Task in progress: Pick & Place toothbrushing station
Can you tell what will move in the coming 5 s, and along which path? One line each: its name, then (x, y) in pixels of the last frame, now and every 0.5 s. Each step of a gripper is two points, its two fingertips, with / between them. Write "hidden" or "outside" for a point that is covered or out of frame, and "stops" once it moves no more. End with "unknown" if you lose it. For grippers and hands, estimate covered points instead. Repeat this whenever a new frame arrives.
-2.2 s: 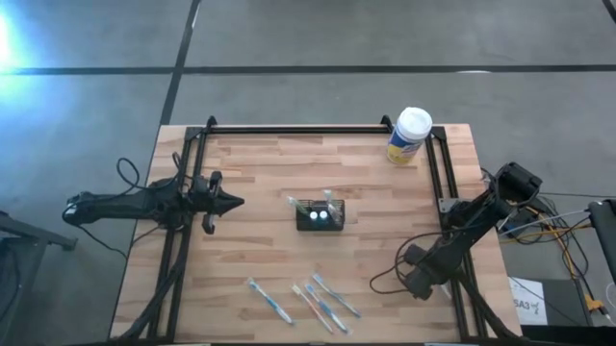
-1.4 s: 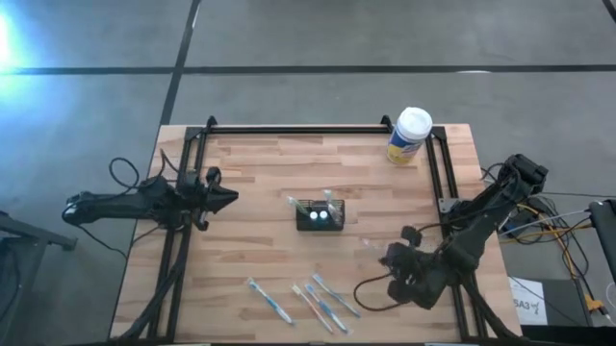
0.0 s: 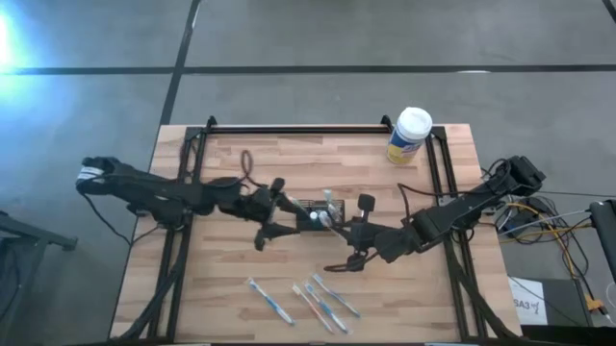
pale wrapped toothbrush: (335, 230) (336, 224) (335, 222) (327, 223) (301, 219) (289, 219) (295, 210) (301, 214) (306, 218) stops
robot's left gripper: (304, 211)/(299, 228) (329, 206)/(327, 224) (333, 201)/(334, 215) (332, 215)/(332, 217) (303, 214)/(303, 215) (292, 215)/(292, 216) (297, 202)/(297, 204) (306, 213)/(306, 214) (313, 215)/(313, 216) (312, 219)/(312, 224) (306, 211)/(307, 229)
robot's right gripper: (330, 225)/(330, 225) (331, 218)/(331, 218) (332, 214)/(332, 214) (329, 221)/(329, 221) (335, 234)/(337, 224) (350, 241)/(350, 240) (357, 237)/(357, 237) stops

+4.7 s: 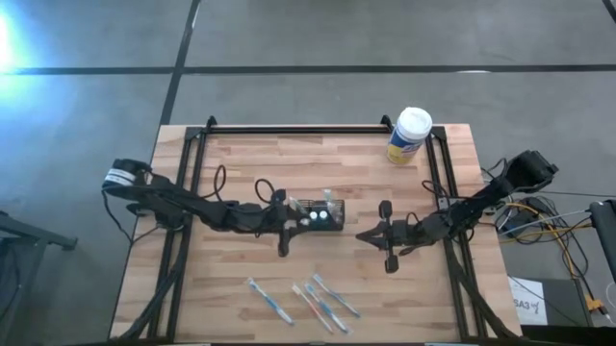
white and blue wrapped toothbrush: (336, 295) (336, 295) (336, 295) (336, 295) (336, 295) (336, 295) (336, 295) (336, 294) (336, 290) (338, 287) (351, 242)
robot's left gripper: (311, 217)/(313, 227) (297, 221)/(294, 240) (245, 197)/(244, 211) (247, 207)/(247, 208) (238, 201)/(238, 201) stops
robot's right gripper: (356, 236)/(356, 236) (356, 236)/(356, 236) (356, 236)/(356, 236) (354, 236)/(354, 236) (357, 240)/(357, 240) (347, 265)/(347, 265) (329, 286)/(331, 277) (330, 294)/(333, 282) (333, 288)/(333, 286) (332, 282)/(332, 282) (349, 237)/(349, 237)

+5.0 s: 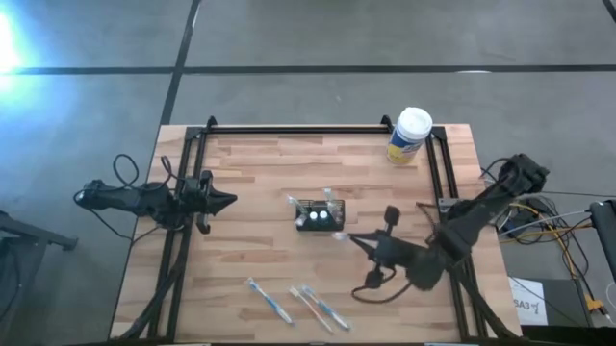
white and blue wrapped toothbrush: (352, 239) (353, 214) (348, 201) (341, 202) (335, 204) (334, 205) (334, 205) (334, 208) stops
robot's right gripper: (348, 236)/(348, 235) (350, 213)/(350, 213) (349, 196)/(349, 196) (342, 197)/(342, 197) (336, 198)/(336, 198) (335, 201)/(335, 201) (335, 202)/(335, 202) (335, 206)/(337, 200) (341, 207)/(343, 198) (346, 243)/(347, 236) (326, 303)/(326, 298)

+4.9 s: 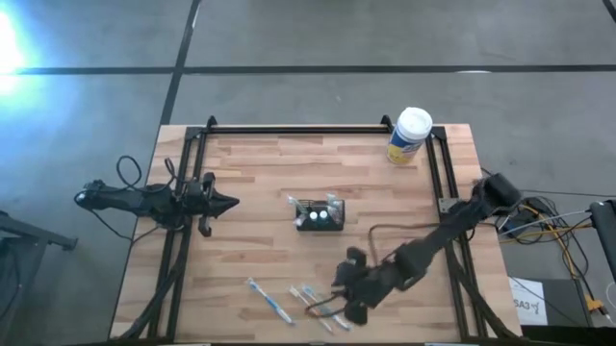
light blue wrapped toothbrush: (326, 308) (326, 308) (326, 307) (326, 306) (327, 299) (324, 280) (320, 265) (316, 241) (321, 228) stops
robot's left gripper: (239, 202)/(239, 203) (238, 213)/(238, 214) (238, 217)/(237, 217) (238, 217)/(237, 217) (238, 217)/(237, 217) (238, 217)/(237, 217) (237, 214)/(237, 215) (231, 212)/(231, 212) (256, 217)/(256, 218) (289, 208)/(288, 221) (313, 216)/(311, 232)
robot's right gripper: (332, 292)/(332, 287) (320, 314)/(322, 306) (321, 312)/(326, 302) (328, 304)/(332, 296) (333, 292)/(334, 289) (325, 278)/(326, 278) (319, 266)/(320, 265) (314, 242)/(314, 242) (321, 225)/(321, 225) stops

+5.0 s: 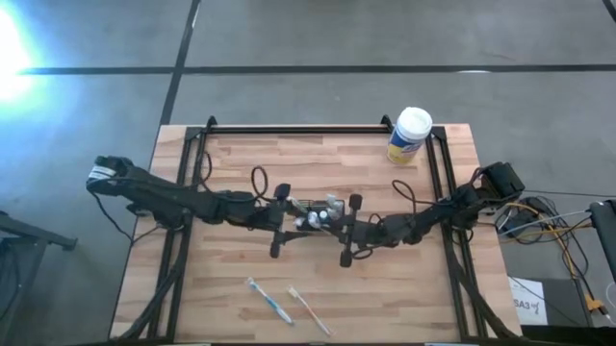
light blue wrapped toothbrush: (321, 226) (321, 226) (319, 226) (292, 210) (284, 210) (289, 210) (298, 210) (302, 212) stops
robot's left gripper: (313, 216)/(311, 232) (320, 216)/(319, 230) (319, 222)/(319, 223) (293, 205)/(293, 207) (280, 208)/(280, 209) (290, 209)/(290, 210) (300, 210)/(300, 211) (307, 213)/(307, 215) (307, 211)/(307, 215) (302, 201)/(303, 218) (263, 196)/(261, 216)

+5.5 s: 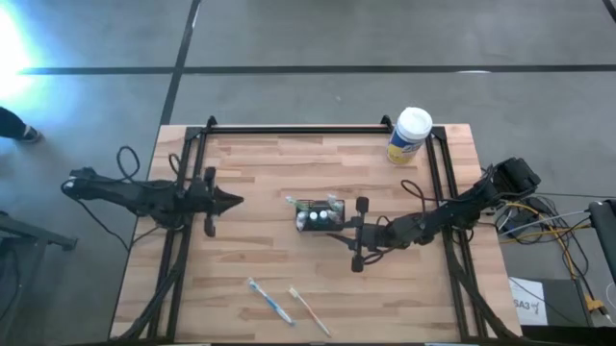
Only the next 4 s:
robot's right gripper: (326, 232)/(326, 227) (326, 233)/(326, 228) (335, 225)/(336, 220) (357, 217)/(357, 216) (364, 211)/(364, 211) (339, 221)/(339, 221) (316, 238)/(316, 238) (306, 268)/(306, 268) (301, 292)/(301, 292)

